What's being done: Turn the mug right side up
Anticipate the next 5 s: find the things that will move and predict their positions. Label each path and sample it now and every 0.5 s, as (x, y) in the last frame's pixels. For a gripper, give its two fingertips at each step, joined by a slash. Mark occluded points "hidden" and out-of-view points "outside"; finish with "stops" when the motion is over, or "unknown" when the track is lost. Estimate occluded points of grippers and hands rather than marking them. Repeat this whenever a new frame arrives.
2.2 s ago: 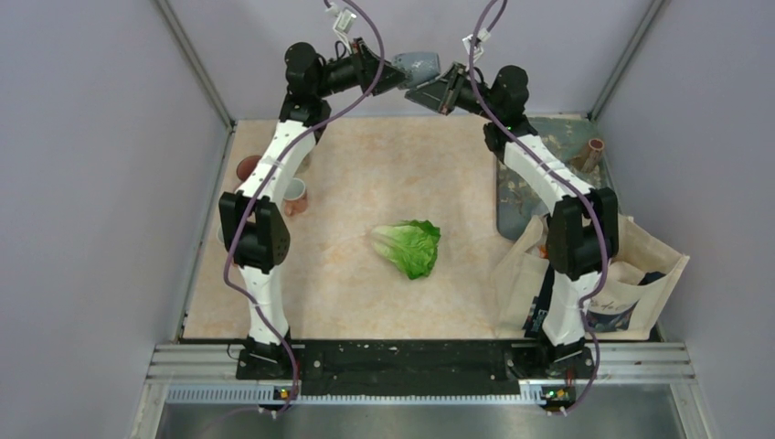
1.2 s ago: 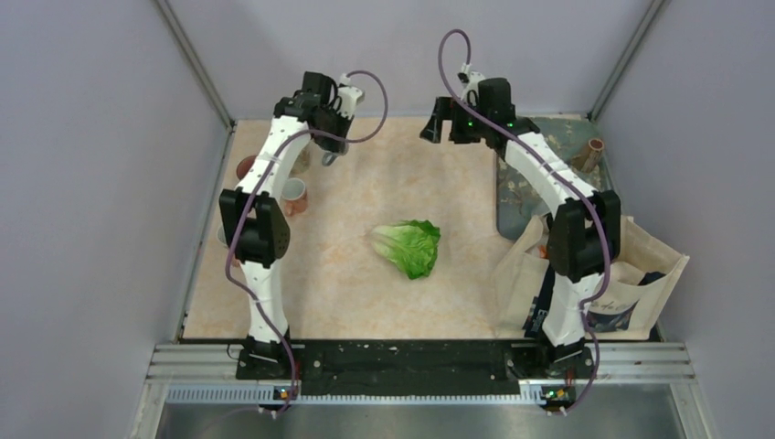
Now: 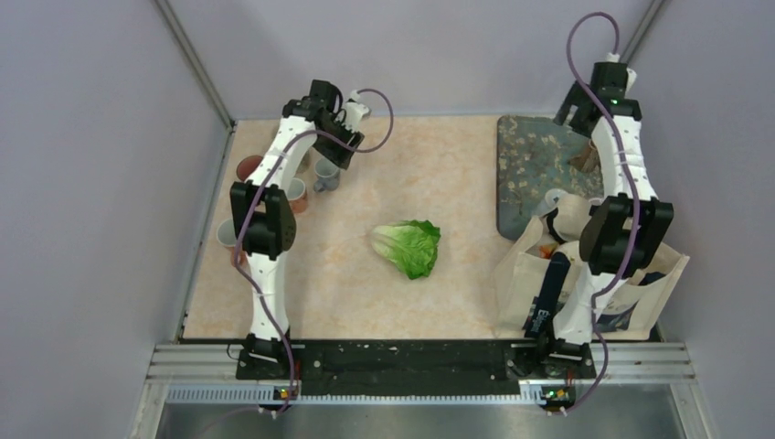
brown mug: (589, 155) (589, 155) hidden hidden hidden hidden (551, 73) (445, 42) (426, 37) (416, 50) (410, 64)
robot's left gripper: (333, 156)/(347, 167) (332, 134)/(348, 141) (329, 129)/(345, 133) (329, 127)/(346, 131) (330, 131)/(346, 135) (331, 129)/(347, 133) (342, 120)/(361, 124) (384, 61)/(395, 60) (394, 60)/(400, 56) (395, 58)/(401, 56) (404, 58)/(404, 58)
robot's right gripper: (565, 125)/(599, 139) (570, 148)/(588, 160) (570, 154)/(581, 163) (578, 165)/(584, 170) (584, 168)/(591, 172) (585, 162)/(586, 163) (565, 100)/(566, 101) (440, 62)/(440, 62) (415, 60)/(415, 60) (411, 74)/(412, 74) (401, 85)/(401, 85)

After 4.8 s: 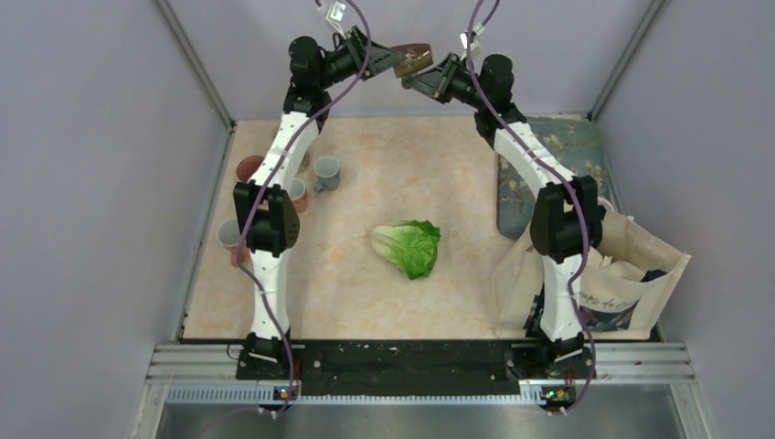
brown mug: (412, 59) (400, 75) (347, 107) (260, 137) (247, 151) (233, 165) stops
robot's left gripper: (401, 57)/(405, 54) (400, 70)/(400, 70) (354, 108)/(354, 108) (253, 137)/(253, 137) (211, 154)/(211, 154) (234, 164)/(234, 164) (238, 168)/(245, 168) (229, 156)/(248, 155) (231, 116)/(256, 118) (272, 104)/(293, 105) (277, 114)/(296, 112)
robot's right gripper: (405, 82)/(405, 82) (395, 96)/(405, 101) (410, 117)/(433, 118) (423, 118)/(451, 113) (425, 120)/(452, 114) (430, 106)/(460, 103) (441, 108)/(474, 105) (491, 108)/(526, 112) (550, 155)/(582, 170) (554, 205)/(580, 233) (606, 210)/(627, 243)

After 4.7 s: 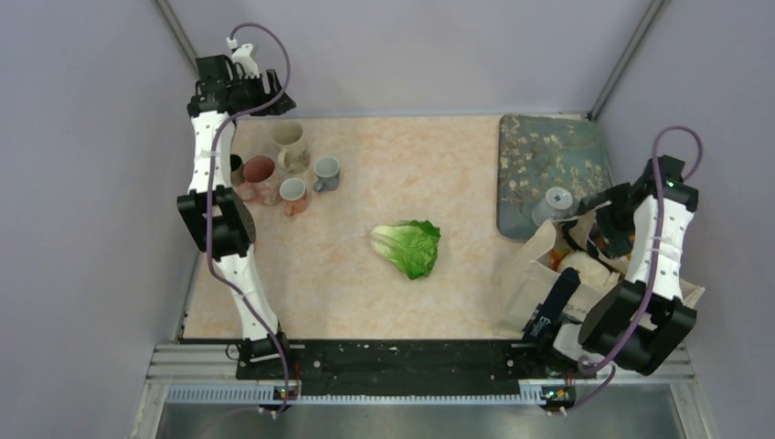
pale blue footed mug: (553, 206) (553, 206) (553, 206) (553, 206) hidden hidden hidden hidden hidden (521, 131) (480, 94)
robot's left gripper: (275, 105)/(295, 104) (274, 112)/(293, 111) (271, 111)/(290, 109) (271, 110)/(290, 109) (269, 109)/(289, 108) (269, 108)/(288, 107) (271, 107)/(291, 107) (270, 103)/(291, 104) (270, 101)/(291, 102) (302, 97)/(321, 95) (394, 109)/(406, 104)
robot's right gripper: (578, 218)/(594, 252) (619, 180)/(649, 211) (544, 187)/(576, 190) (546, 221)/(564, 221) (543, 195)/(558, 196) (537, 205)/(555, 210) (541, 181)/(553, 185) (547, 180)/(555, 183) (554, 179)/(556, 179) (521, 146)/(523, 147) (467, 98)/(469, 99)

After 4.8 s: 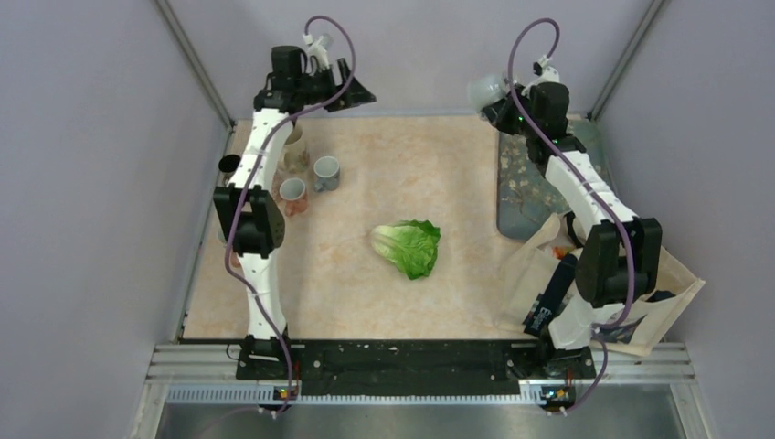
pale blue footed mug: (488, 93) (468, 95) (448, 97) (429, 98) (420, 100) (416, 103) (429, 107) (511, 130) (519, 140) (523, 150) (527, 159)
robot's left gripper: (360, 102)/(375, 97) (387, 103)/(397, 97) (388, 103)/(398, 97) (388, 103)/(398, 97) (388, 103)/(398, 97) (388, 103)/(398, 97) (388, 103)/(398, 97) (388, 103)/(398, 97) (388, 103)/(398, 96) (368, 117)/(386, 116) (333, 128)/(356, 136)
robot's right gripper: (486, 110)/(487, 110) (446, 105)/(447, 106) (433, 107)/(434, 107) (427, 116)/(428, 116) (412, 119)/(413, 120) (412, 119)/(414, 119) (426, 122)/(428, 123) (513, 143)/(516, 143) (525, 174)/(528, 175) (515, 169)/(541, 174) (520, 131)/(555, 135)

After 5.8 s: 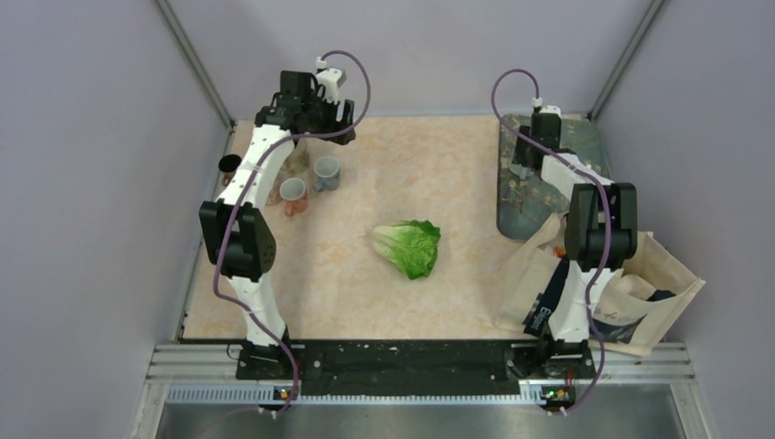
pale blue footed mug: (527, 160) hidden hidden hidden (489, 87) (440, 61) (428, 62) (418, 73) (403, 91) (359, 159) (320, 218)
robot's left gripper: (331, 128)/(355, 136) (332, 128)/(355, 136) (332, 128)/(355, 136) (334, 121)/(357, 128) (359, 90)/(383, 95) (390, 76)/(407, 79) (397, 73)/(412, 71) (408, 71)/(413, 70) (400, 91)/(401, 91) (357, 162)/(358, 163) (320, 223)/(320, 224)
robot's right gripper: (521, 157)/(536, 160) (523, 164)/(541, 167) (529, 167)/(533, 167) (525, 161)/(528, 162) (473, 101)/(475, 102) (430, 83)/(431, 84) (420, 85)/(421, 85) (404, 88)/(405, 88) (401, 104)/(414, 109) (430, 104)/(455, 104) (461, 104)/(491, 105)

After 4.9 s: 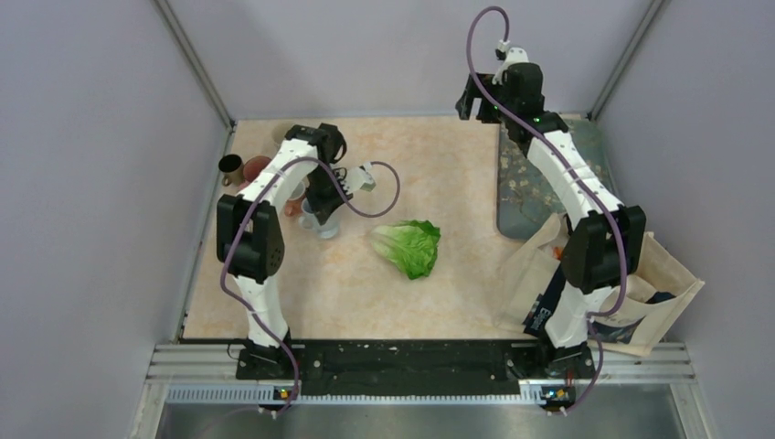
lilac mug with black handle: hidden hidden hidden hidden hidden (580, 222) (580, 222) (580, 222) (580, 222) (580, 219) (558, 187)
canvas tote bag: (598, 286) (598, 286) (598, 286) (598, 286) (598, 286) (599, 287) (615, 307) stops
robot's left gripper: (323, 222)/(323, 223) (315, 219)/(319, 231) (320, 174)/(331, 188) (293, 147)/(311, 151) (295, 129)/(311, 133) (280, 128)/(297, 130) stops
robot's right gripper: (458, 105)/(488, 106) (508, 95)/(542, 102) (602, 134)/(633, 155) (594, 187)/(617, 208) (578, 200)/(602, 217) (600, 245)/(600, 246) (642, 273)/(642, 273) (642, 169)/(682, 194) (573, 208)/(608, 223) (564, 216)/(592, 232) (544, 187)/(576, 197)

